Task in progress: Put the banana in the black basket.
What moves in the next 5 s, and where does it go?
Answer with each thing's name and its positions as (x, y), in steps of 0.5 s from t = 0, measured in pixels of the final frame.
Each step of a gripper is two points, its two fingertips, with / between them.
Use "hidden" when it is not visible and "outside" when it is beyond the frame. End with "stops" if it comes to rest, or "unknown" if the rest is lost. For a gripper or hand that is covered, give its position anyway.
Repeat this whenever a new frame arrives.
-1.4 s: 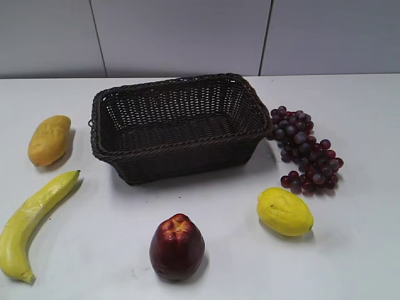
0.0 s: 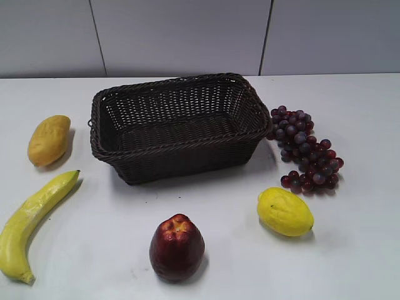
yellow banana: (30, 222) (30, 222) (30, 217) (32, 204) (73, 160) (123, 108) (164, 96) (167, 132) (168, 138) stops
black robot gripper: outside outside (37, 218)/(26, 208) (37, 213)/(27, 199) (75, 173)/(64, 159) (122, 124)/(110, 112) (163, 111)/(149, 102) (148, 101)/(126, 102) (47, 77)/(39, 71) outside outside

